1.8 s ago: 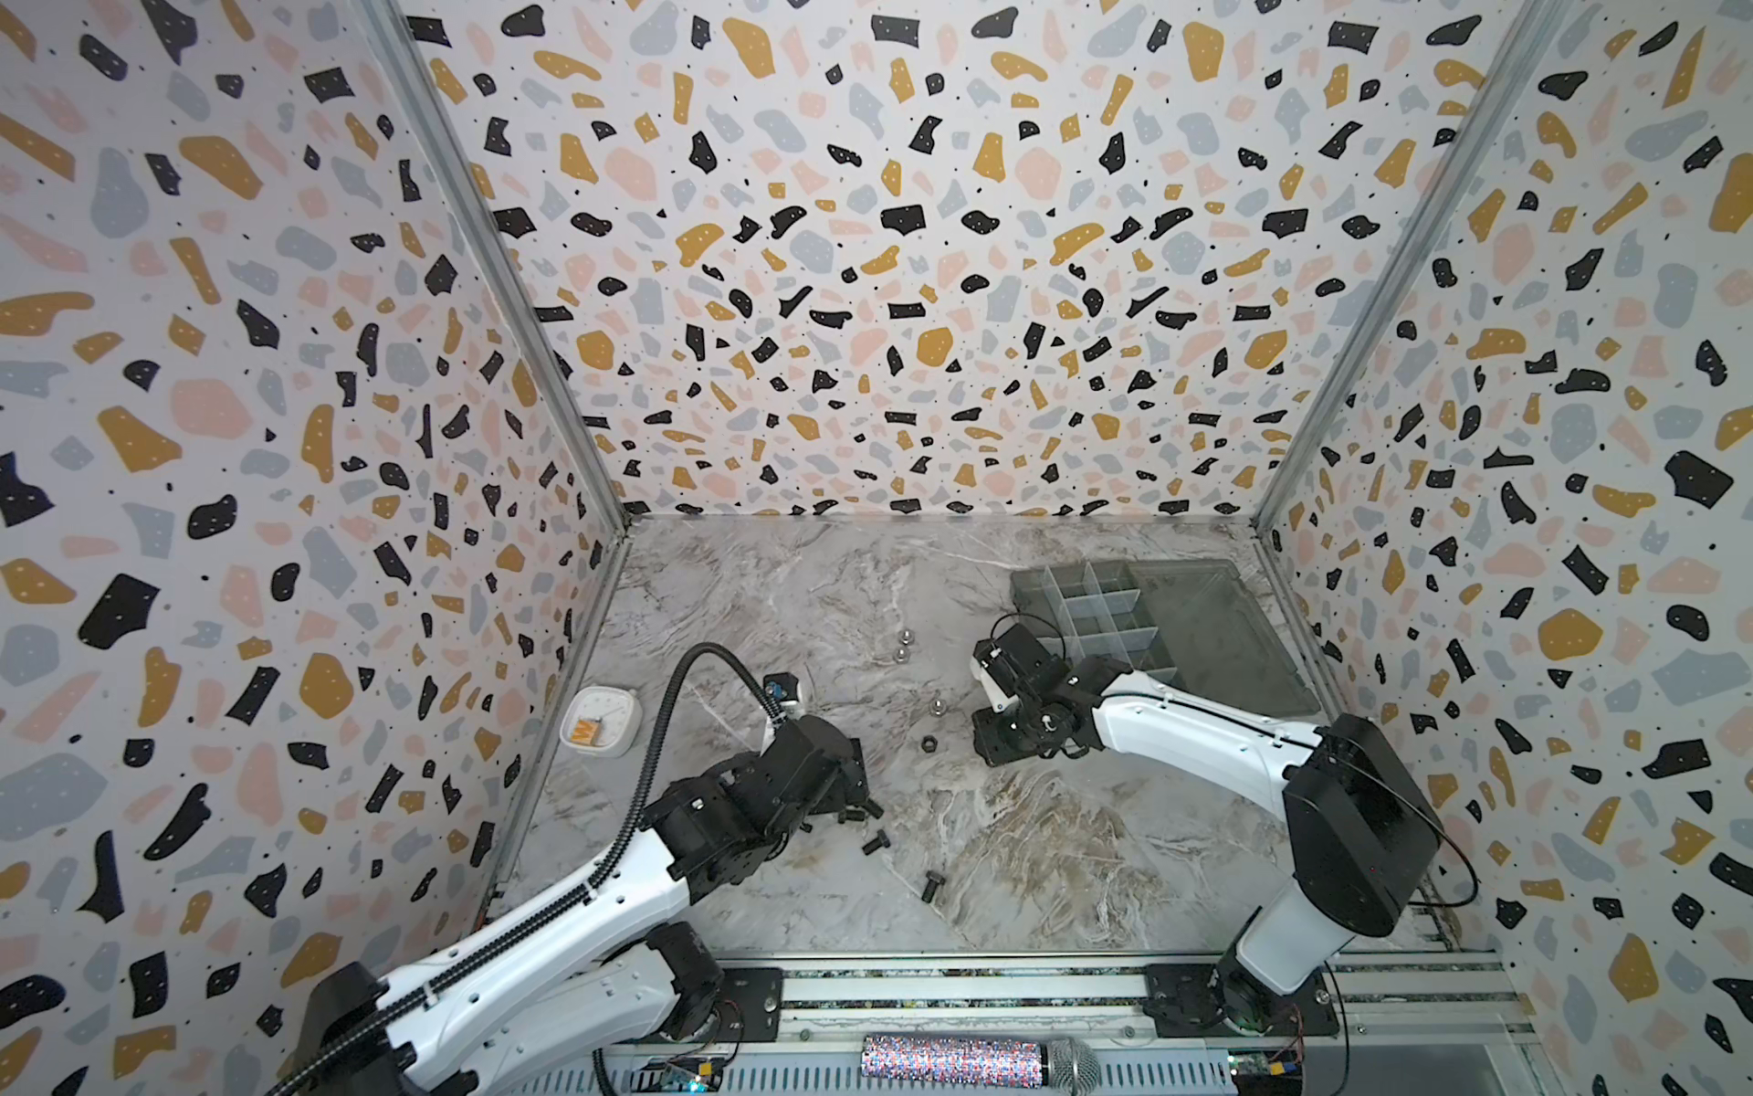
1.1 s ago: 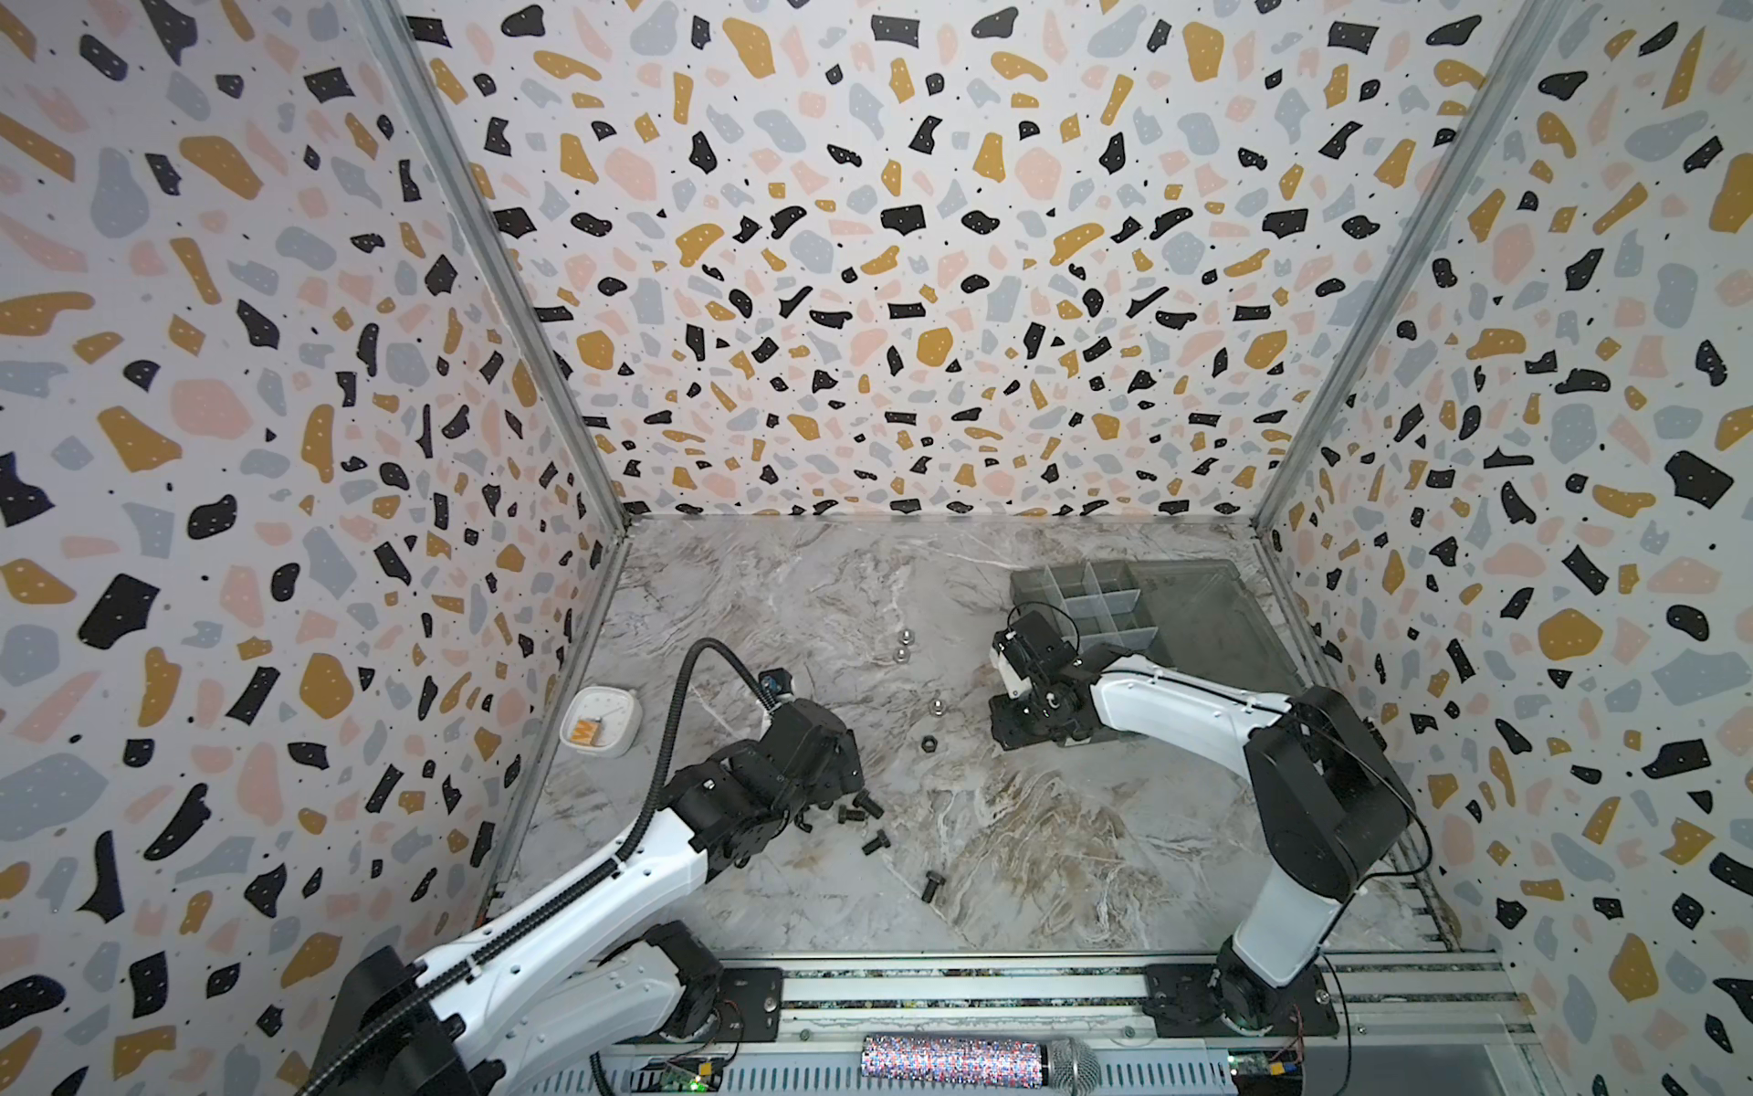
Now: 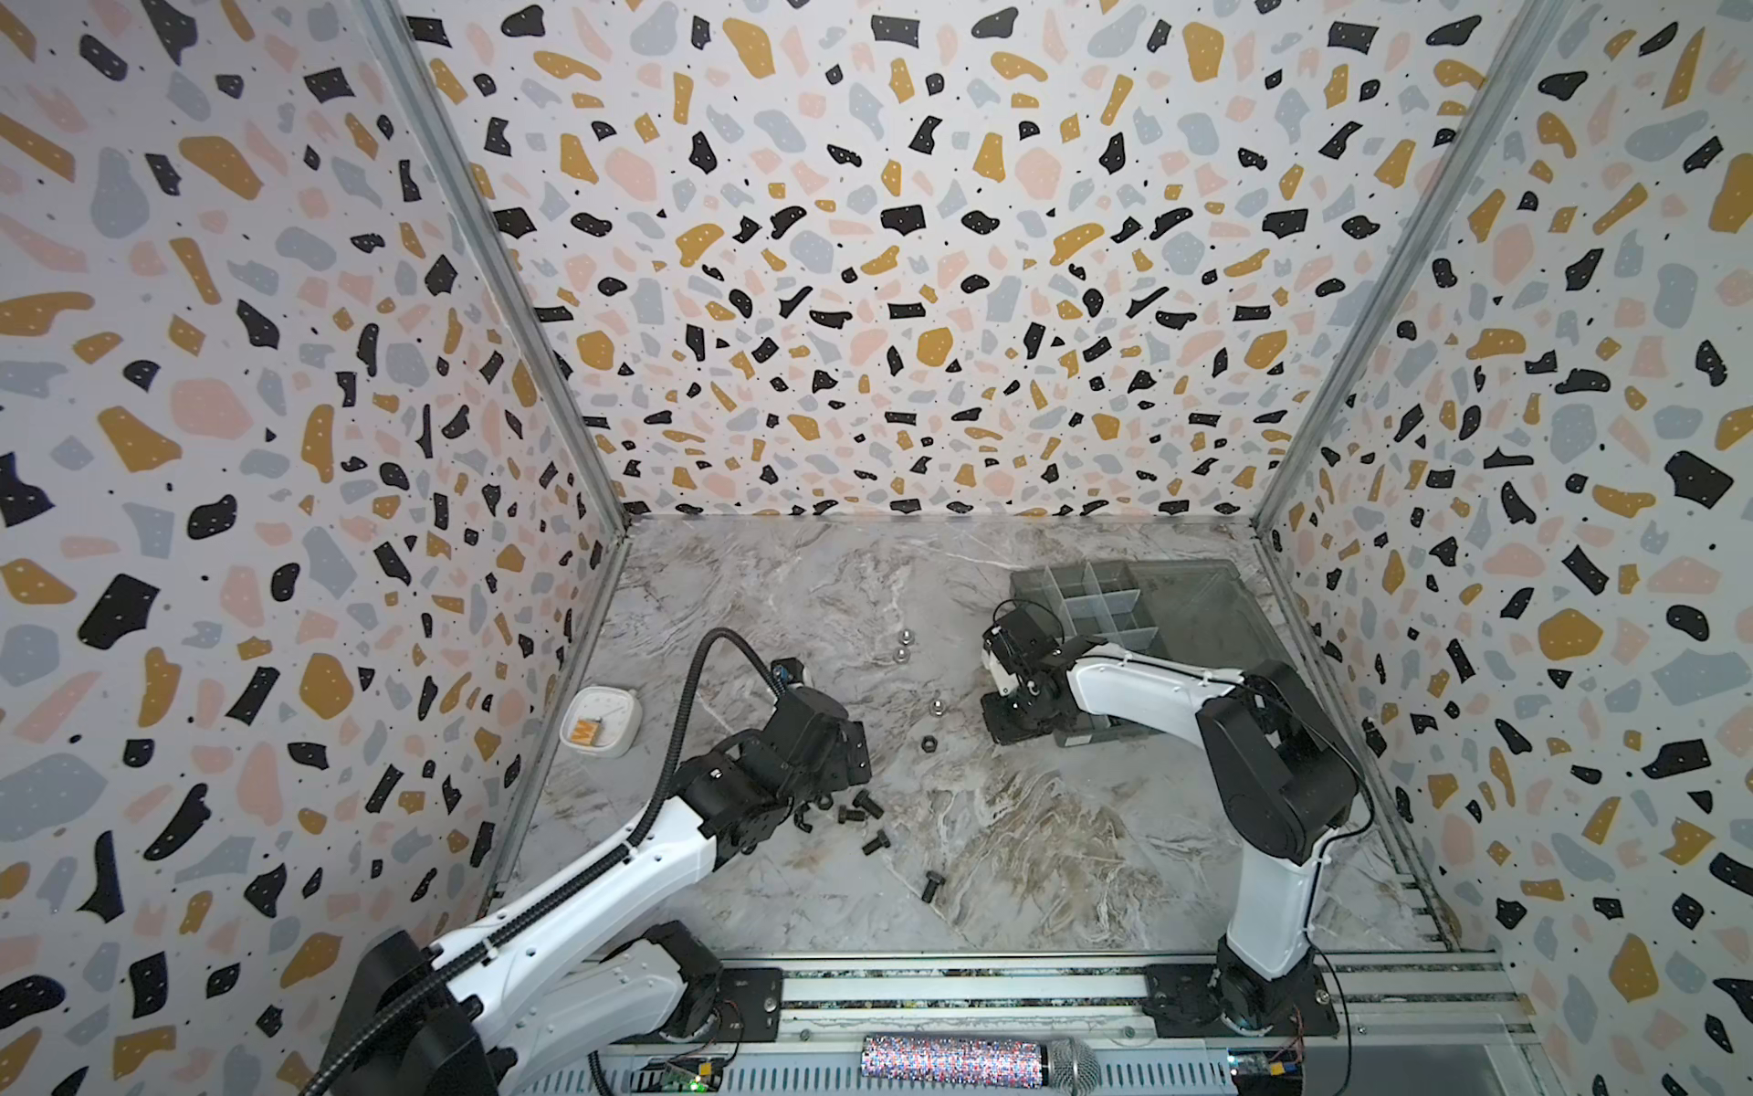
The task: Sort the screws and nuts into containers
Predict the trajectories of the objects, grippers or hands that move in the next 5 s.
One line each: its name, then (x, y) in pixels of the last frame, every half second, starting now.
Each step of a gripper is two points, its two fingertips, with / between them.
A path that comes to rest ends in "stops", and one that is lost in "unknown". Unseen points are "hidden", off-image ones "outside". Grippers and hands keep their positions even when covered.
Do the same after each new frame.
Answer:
robot's left gripper: (791, 747)/(861, 735) (792, 744)/(861, 732) (790, 735)/(860, 723) (791, 727)/(861, 716) (802, 713)/(872, 705) (810, 713)/(879, 707) (812, 715)/(880, 709) (814, 715)/(882, 709) (814, 714)/(883, 708) (809, 674)/(881, 666) (806, 595)/(872, 583)
robot's right gripper: (993, 733)/(1008, 729) (996, 732)/(1009, 729) (988, 698)/(1001, 695) (1042, 649)/(1055, 648) (1088, 637)/(1101, 638) (1093, 656)/(1107, 657) (1092, 653)/(1105, 654) (1093, 657)/(1106, 658) (1089, 646)/(1121, 649) (1105, 654)/(1141, 659) (1105, 709)/(1139, 721)

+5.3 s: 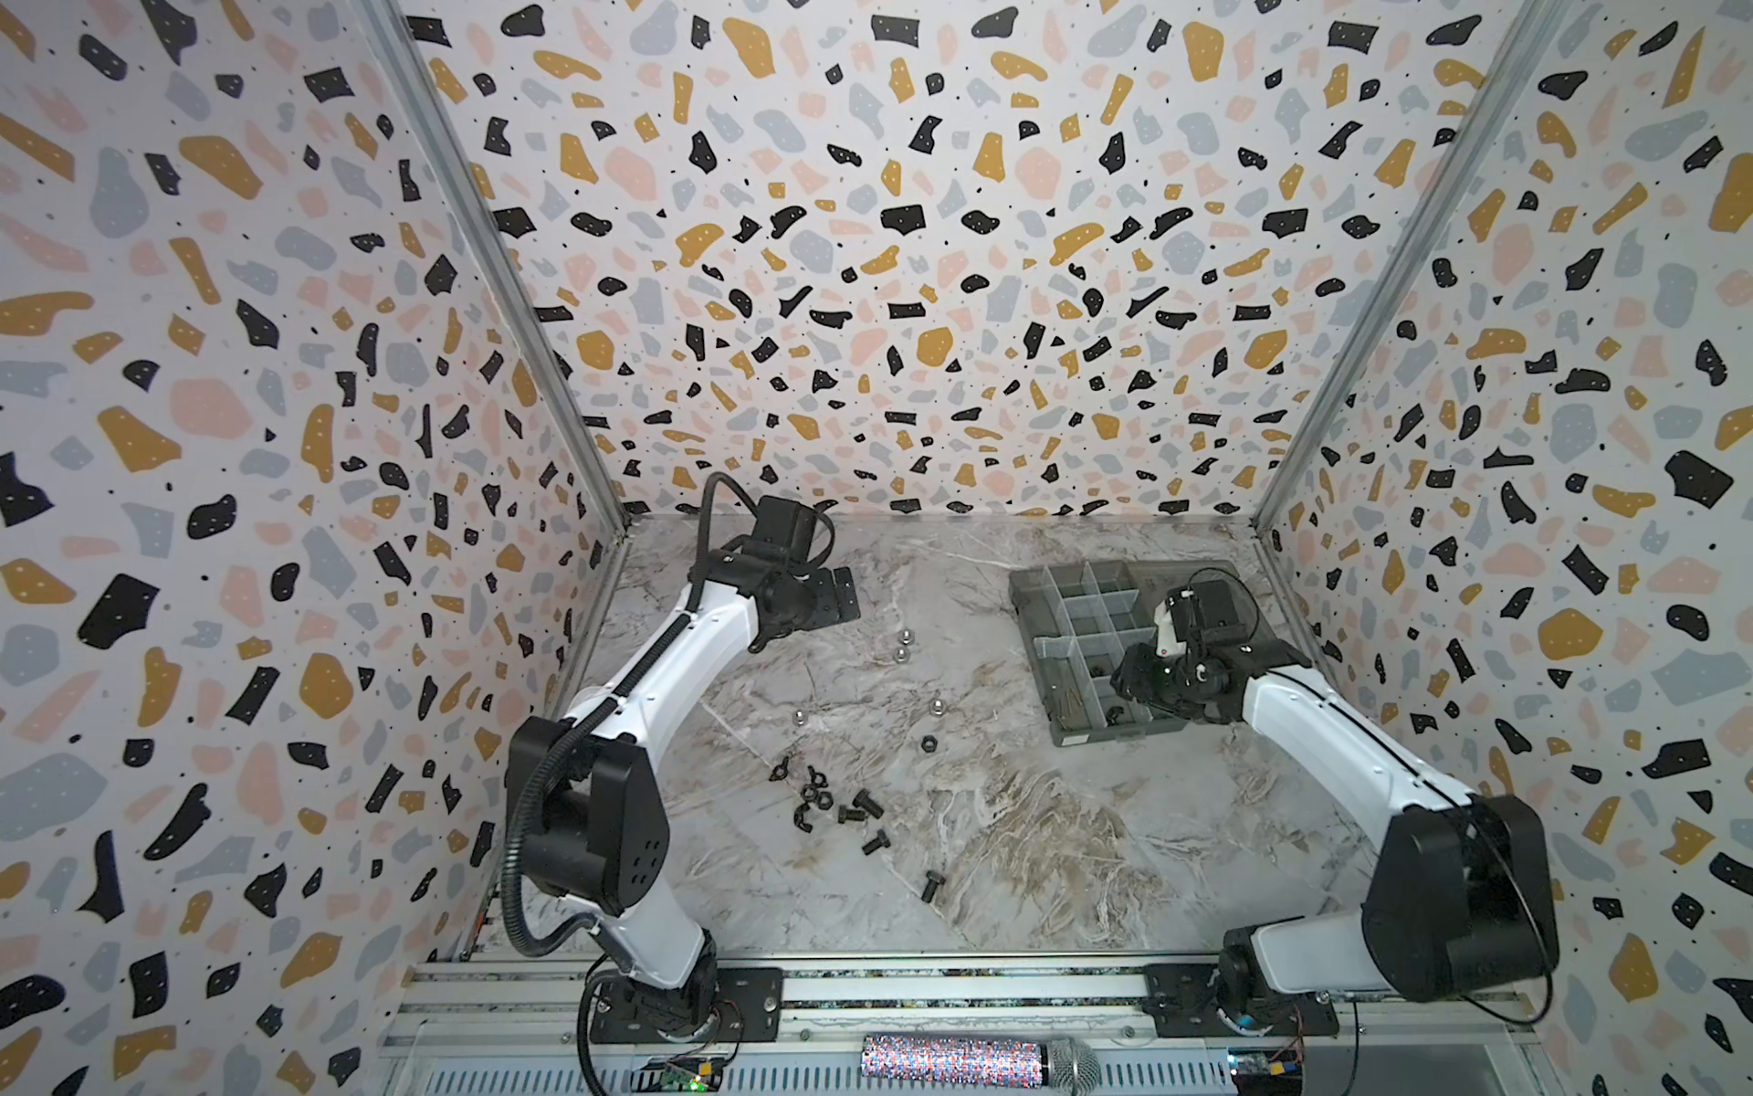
clear compartment box with open lid: (1153, 647) (1153, 647) (1148, 690) (1153, 706) (1157, 722) stops
robot's left gripper: (785, 617)/(850, 600) (788, 618)/(851, 600) (791, 623)/(854, 608) (790, 639)/(853, 626) (799, 633)/(861, 621) (789, 657)/(851, 645) (773, 686)/(838, 674) (735, 686)/(808, 673) (712, 707)/(788, 693) (703, 715)/(781, 703) (700, 720)/(778, 707)
robot's right gripper: (1114, 680)/(1146, 692) (1118, 706)/(1145, 716) (1094, 753)/(1121, 760) (1105, 794)/(1142, 804) (1097, 673)/(1135, 683) (1091, 673)/(1127, 681) (1061, 684)/(1095, 686) (978, 735)/(1009, 725) (932, 745)/(961, 732) (916, 745)/(943, 731) (922, 753)/(939, 743)

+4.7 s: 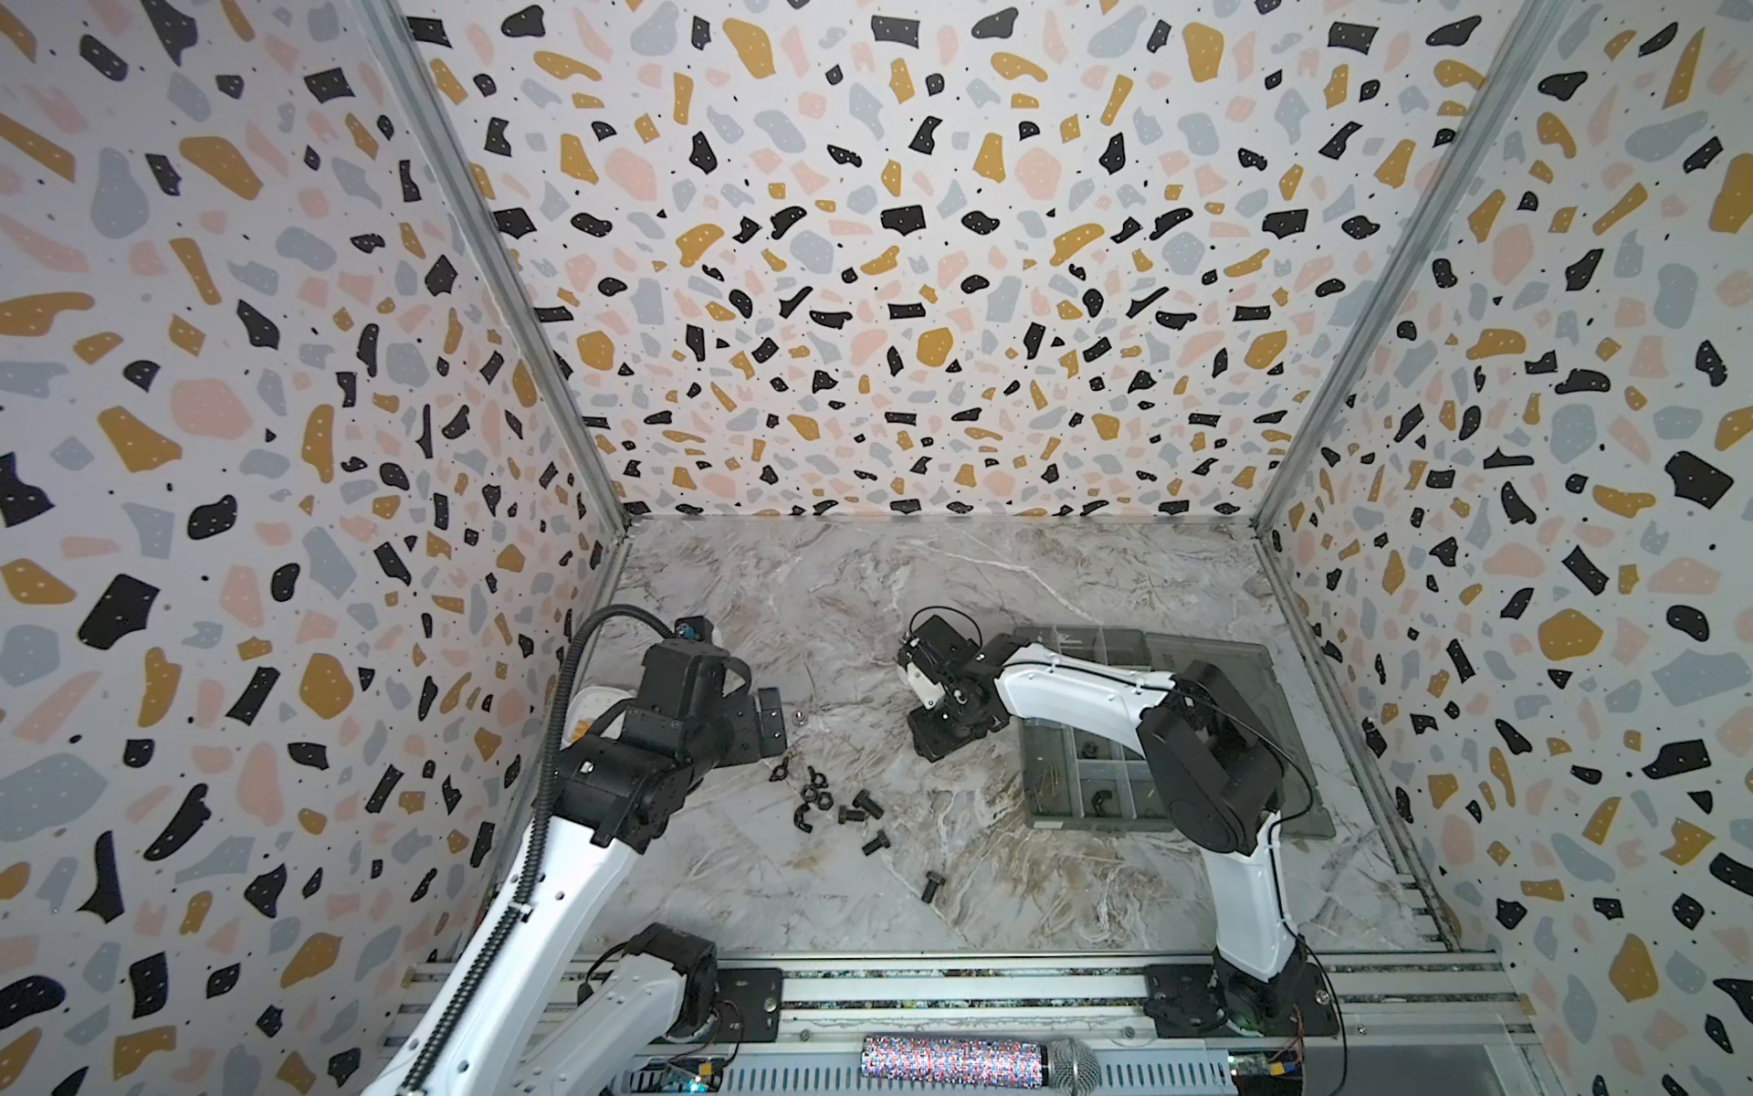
robot's left gripper: (702, 719)/(780, 706) (699, 719)/(777, 706) (698, 719)/(777, 706) (708, 715)/(785, 703) (728, 695)/(802, 686) (740, 686)/(813, 677) (757, 682)/(827, 674) (764, 678)/(833, 670) (760, 680)/(829, 672) (736, 720)/(805, 708) (733, 741)/(796, 728)
robot's right gripper: (916, 751)/(941, 738) (920, 751)/(938, 742) (923, 749)/(935, 742) (932, 730)/(943, 724) (960, 698)/(972, 693) (1007, 684)/(1020, 680) (1070, 709)/(1084, 706) (1098, 736)/(1112, 734) (1091, 738)/(1116, 734) (1066, 703)/(1095, 699) (1018, 693)/(1044, 688)

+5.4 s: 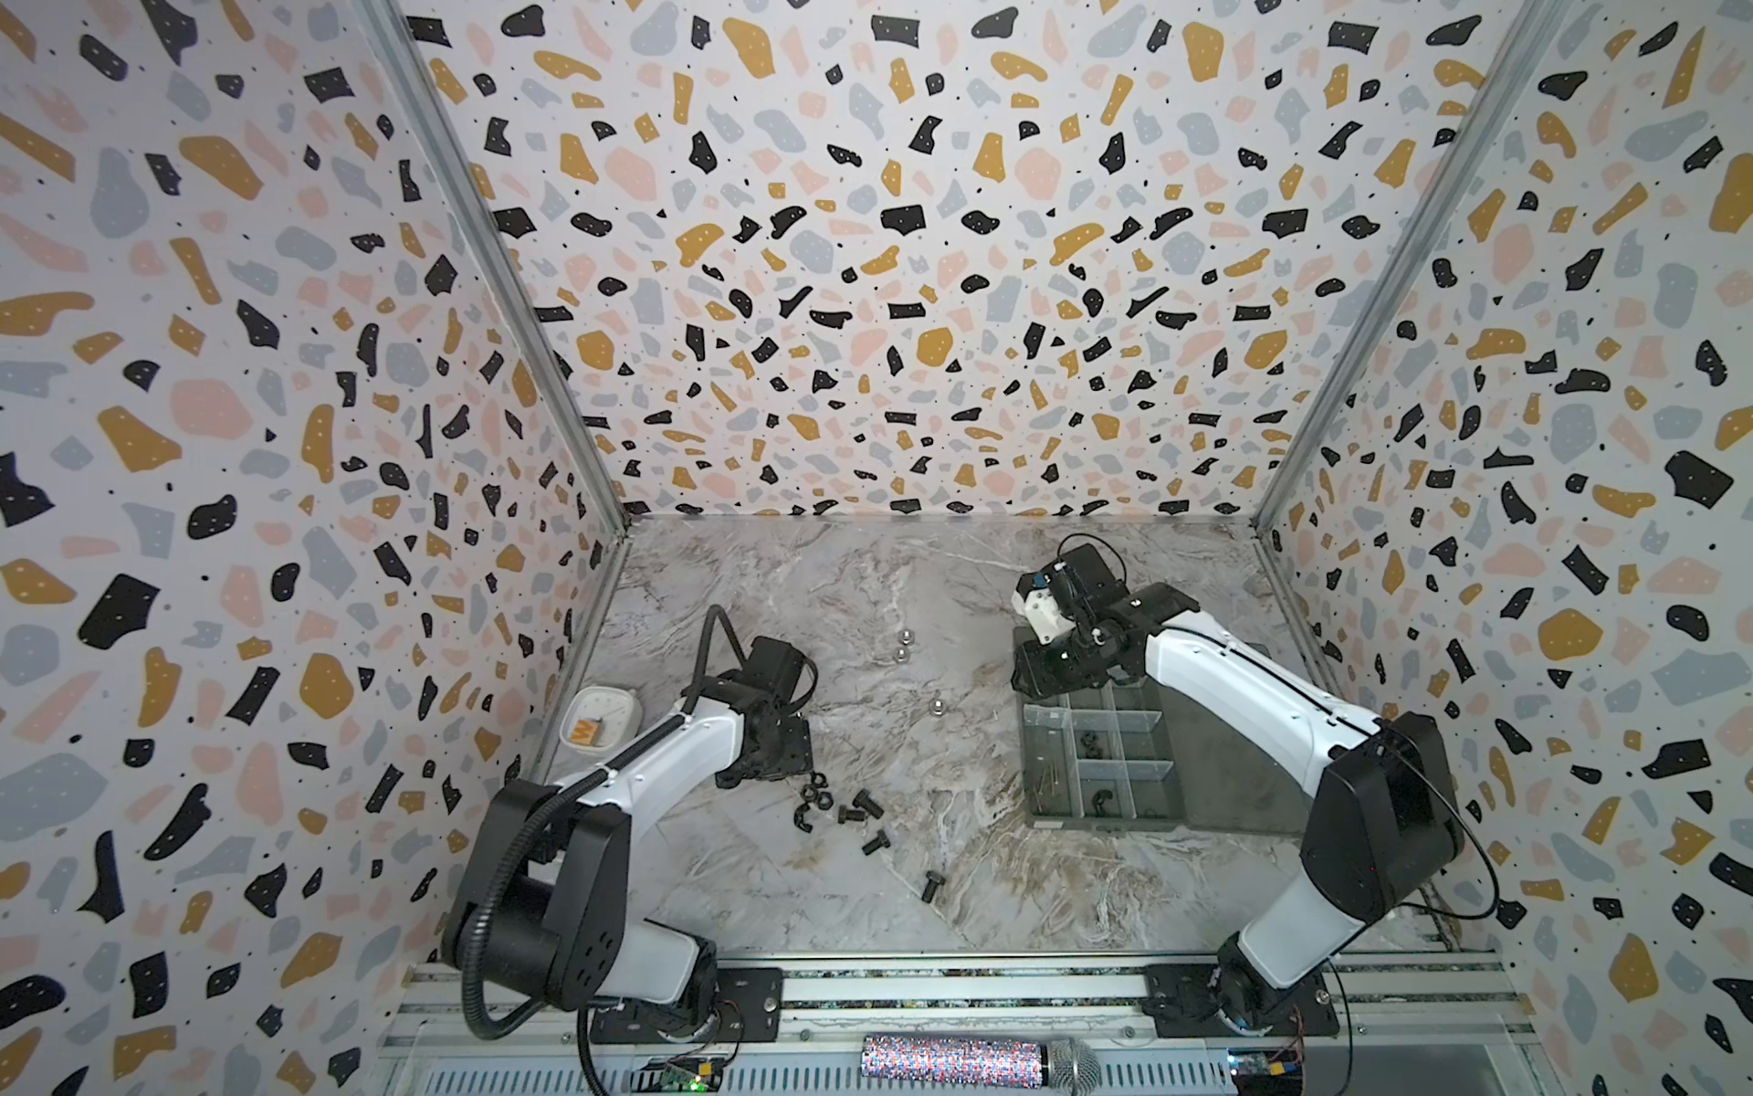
robot's left gripper: (746, 763)/(797, 752) (756, 772)/(797, 763) (765, 768)/(793, 761) (772, 768)/(788, 764) (778, 769)/(787, 766) (803, 729)/(813, 727) (912, 703)/(922, 704) (1007, 697)/(1016, 699) (1079, 750)/(1088, 753) (1093, 771)/(1102, 775) (1094, 776)/(1127, 791)
robot's right gripper: (1013, 684)/(1036, 679) (1023, 689)/(1045, 684) (1024, 696)/(1057, 688) (990, 741)/(1032, 727) (999, 742)/(1044, 730) (1041, 717)/(1089, 712) (1120, 685)/(1173, 695) (1178, 700)/(1235, 720) (1196, 704)/(1257, 724) stops

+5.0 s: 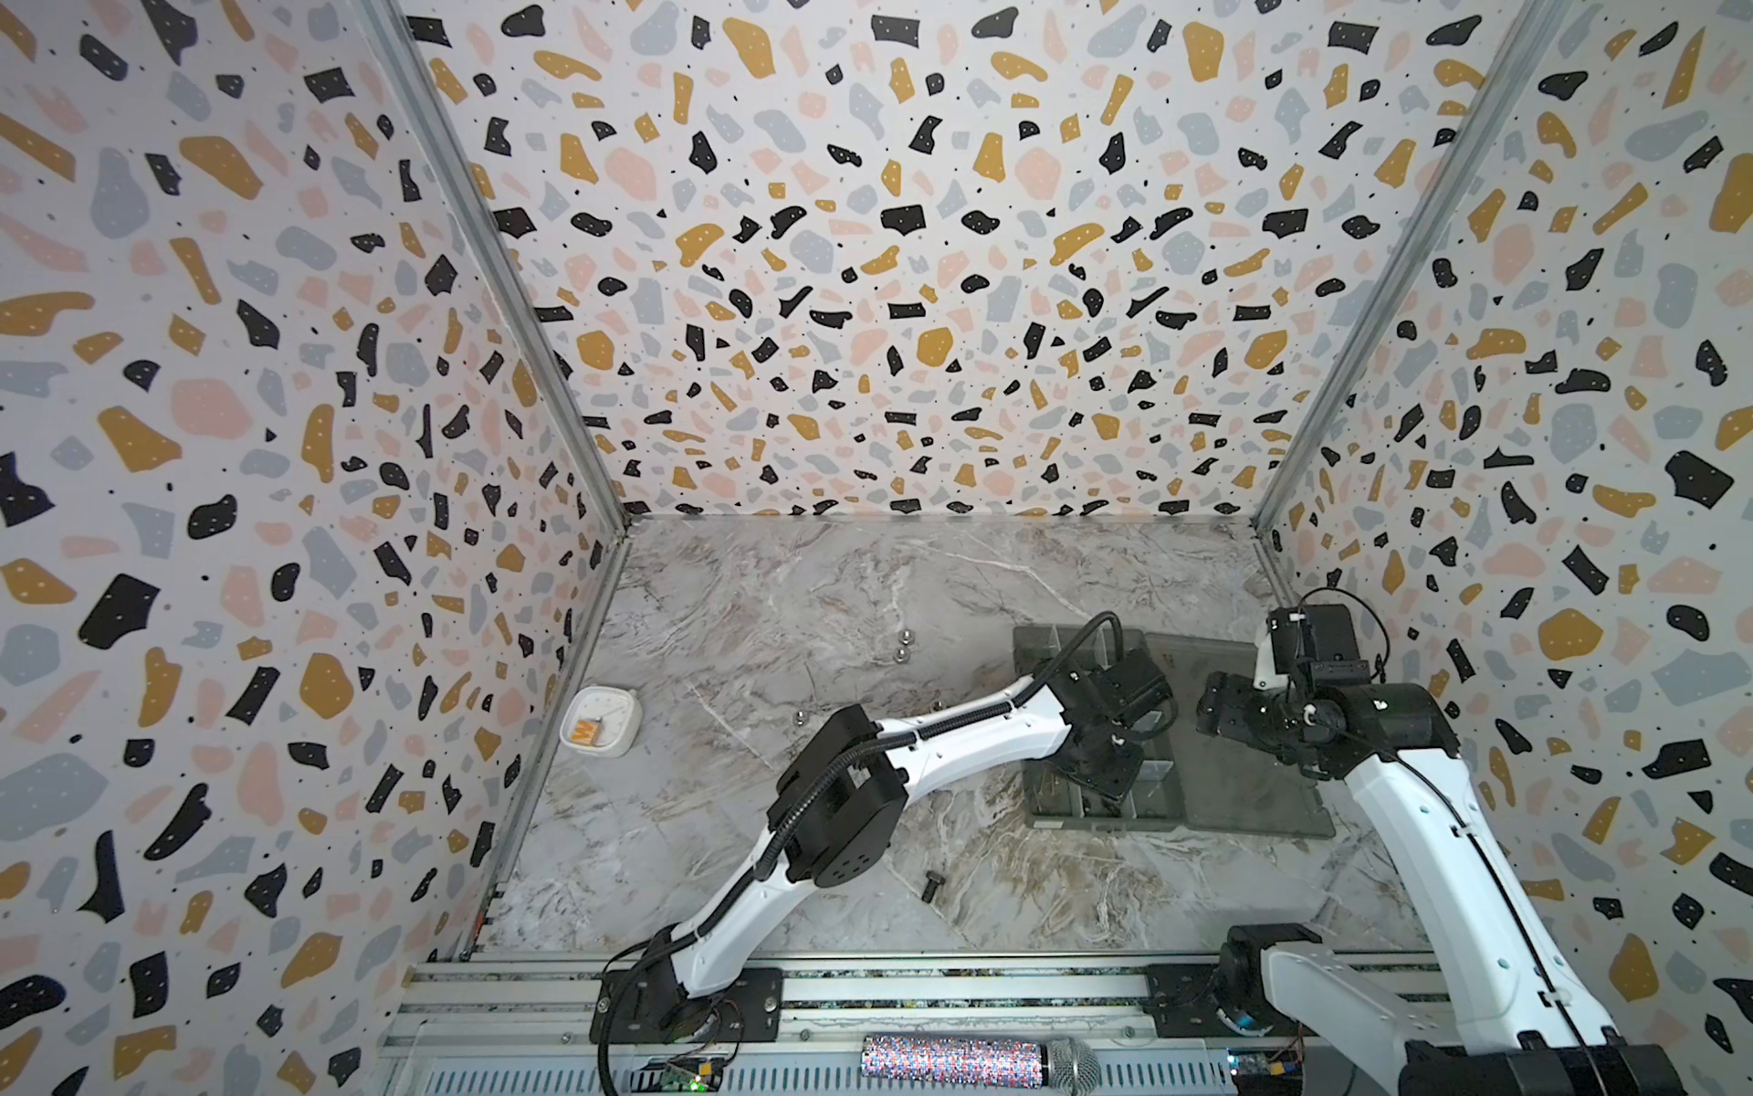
robot's left gripper: (1094, 776)/(1127, 791) (1009, 743)/(1044, 757) (832, 768)/(867, 768) (806, 770)/(840, 766) (808, 769)/(837, 765) (814, 775)/(837, 771) (818, 775)/(838, 772) (830, 777)/(849, 776) (838, 776)/(849, 776) (851, 767)/(860, 767) (876, 733)/(886, 733)
robot's right gripper: (1202, 708)/(1265, 726) (1194, 696)/(1256, 715) (1091, 685)/(1148, 689) (1068, 682)/(1124, 684) (1064, 681)/(1119, 683) (1064, 682)/(1119, 683) (1066, 685)/(1121, 685) (1074, 690)/(1130, 690) (1079, 693)/(1135, 694) (1090, 688)/(1146, 691) (1103, 687)/(1160, 691)

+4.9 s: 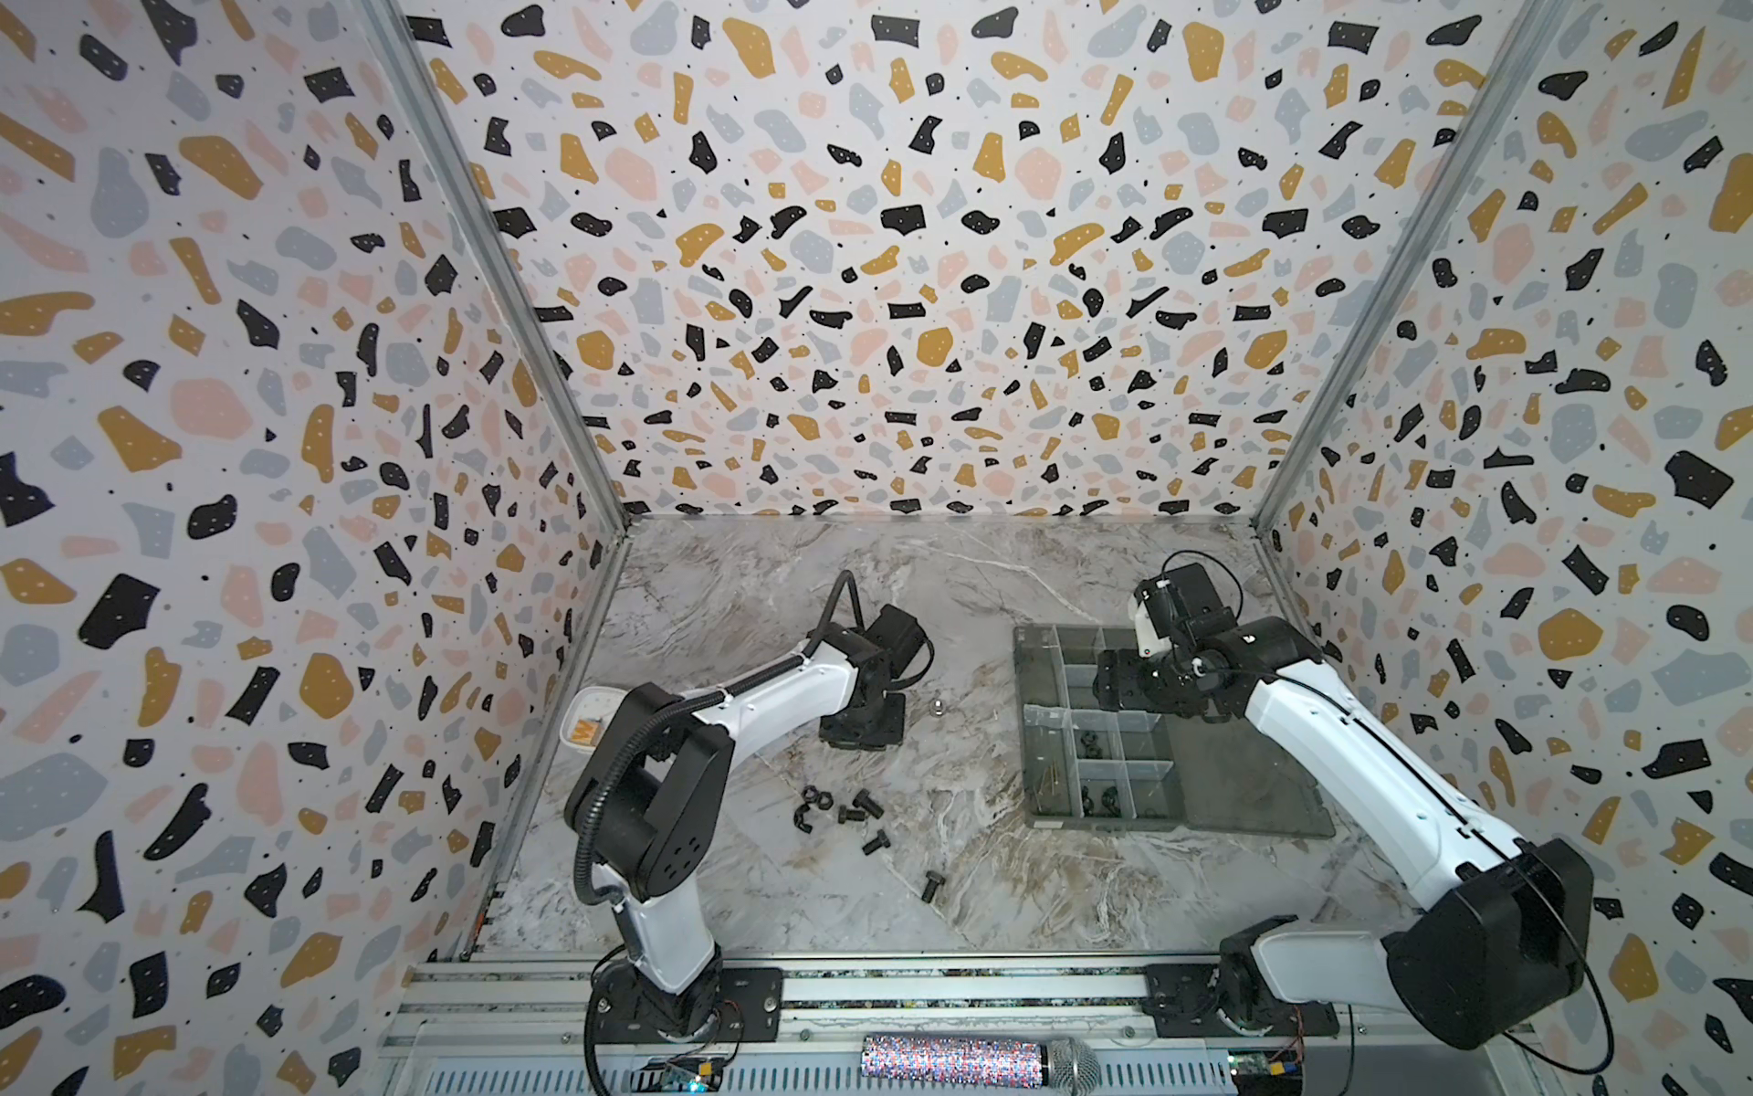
robot's left gripper: (867, 738)/(877, 738) (936, 724)/(946, 725) (1027, 728)/(1037, 731) (1077, 764)/(1088, 768) (1096, 780)/(1117, 788) (1070, 751)/(1108, 765) (891, 679)/(931, 683) (769, 683)/(828, 677) (715, 688)/(781, 672) (718, 696)/(782, 678) (700, 707)/(765, 684)
robot's right gripper: (1098, 688)/(1155, 691) (1150, 695)/(1211, 703) (1189, 712)/(1253, 725) (1212, 717)/(1279, 734) (1216, 725)/(1285, 742) (1223, 721)/(1293, 738) (1162, 700)/(1210, 709) (1007, 694)/(1050, 687) (951, 703)/(992, 691) (923, 751)/(957, 733) (880, 779)/(905, 761)

